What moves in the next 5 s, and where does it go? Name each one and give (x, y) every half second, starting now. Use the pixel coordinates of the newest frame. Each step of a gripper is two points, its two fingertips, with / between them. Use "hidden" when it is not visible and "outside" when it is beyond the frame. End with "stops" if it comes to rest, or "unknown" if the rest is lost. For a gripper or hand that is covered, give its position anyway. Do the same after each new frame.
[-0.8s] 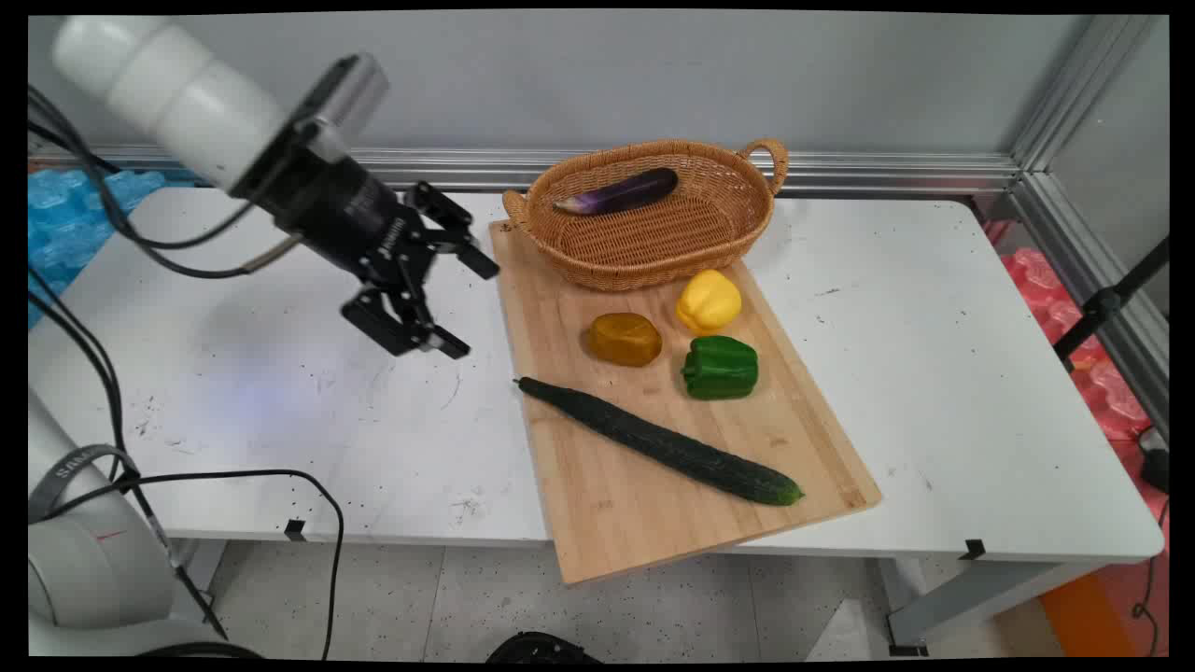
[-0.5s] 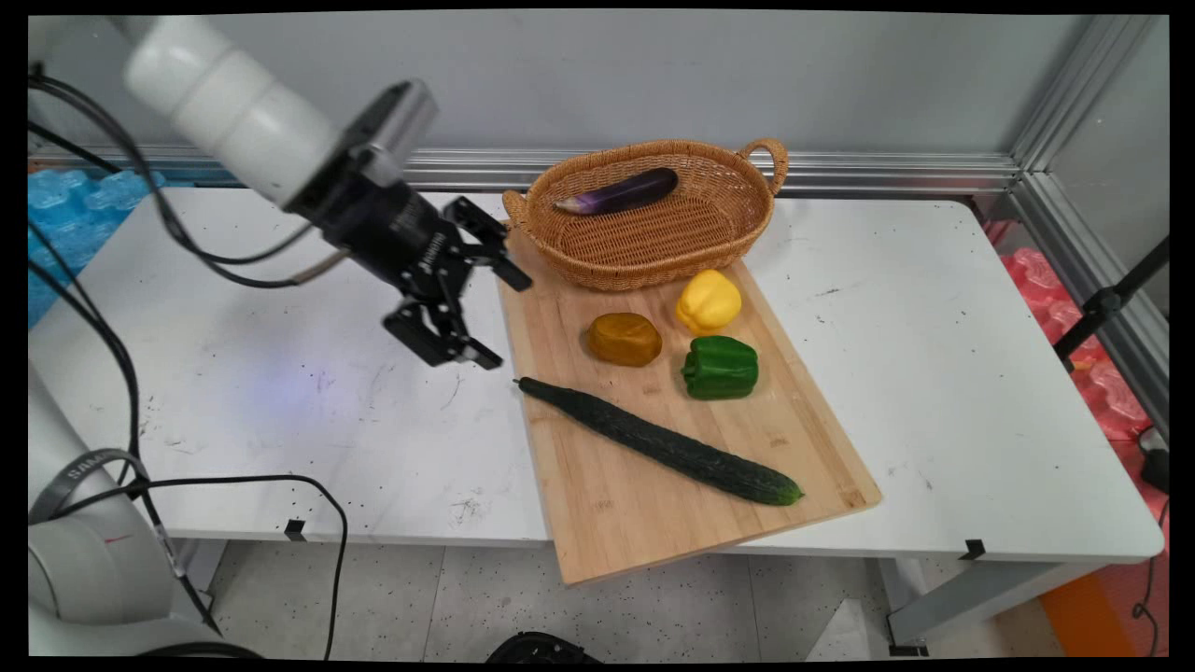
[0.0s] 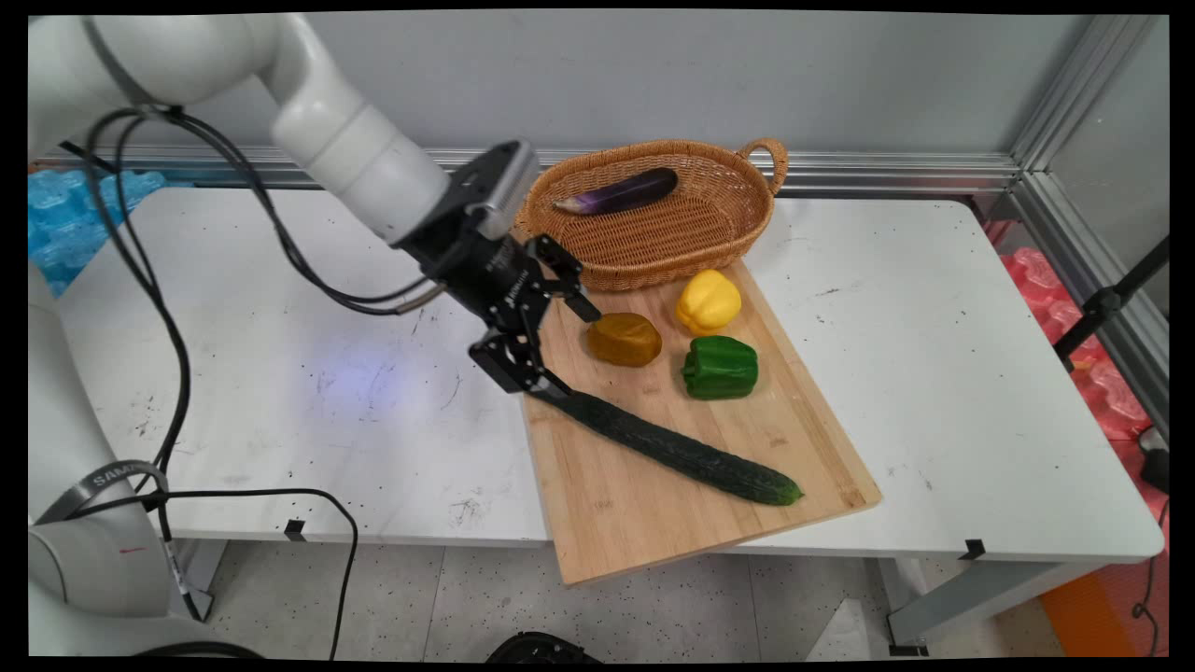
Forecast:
long green cucumber: (668, 446) (668, 446) (668, 446) (668, 446) (667, 445) (664, 442) (648, 382) (622, 281) (610, 218) (605, 178) (601, 138)
black robot gripper: (566, 398)/(597, 317) (586, 417)/(617, 342) (606, 437)/(637, 367) (626, 455)/(655, 391) (628, 448)/(650, 403) (629, 438)/(645, 412) (612, 382)/(629, 356) (591, 287)/(603, 262) (589, 225)/(598, 203) (596, 184)/(603, 165) (603, 144)/(609, 127)

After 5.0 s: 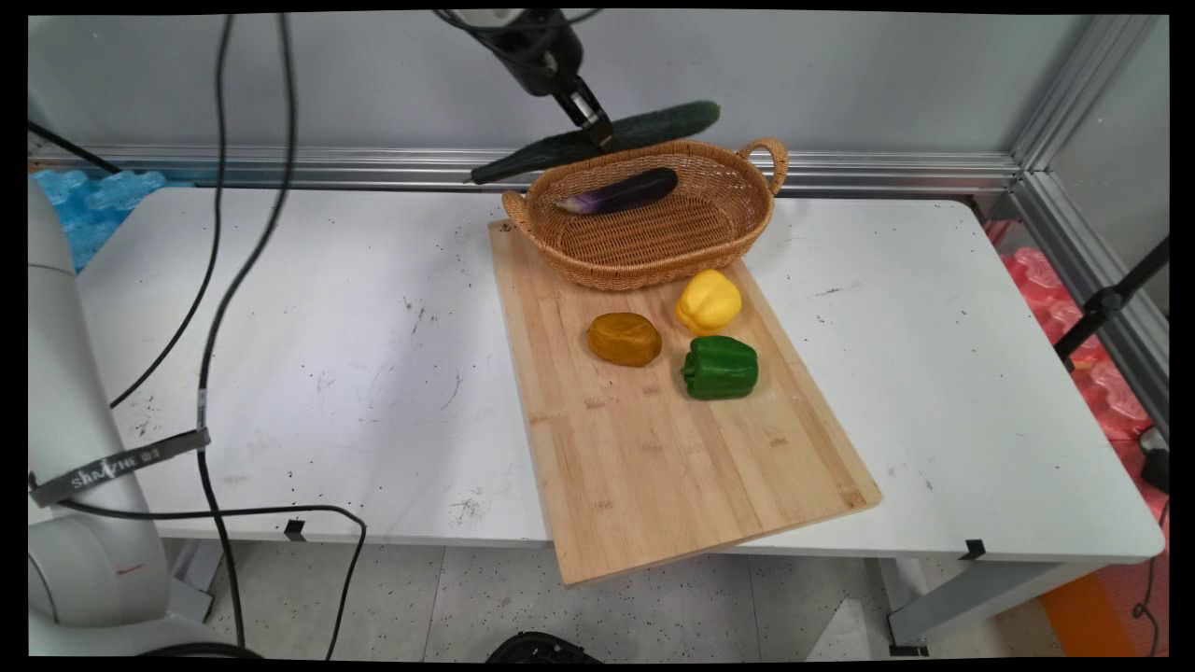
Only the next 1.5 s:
long green cucumber: (601, 138) (614, 162) (626, 182) (640, 211)
black robot gripper: (603, 144)/(609, 127) (623, 166)/(628, 151) (639, 186)/(644, 171) (646, 201)/(653, 178)

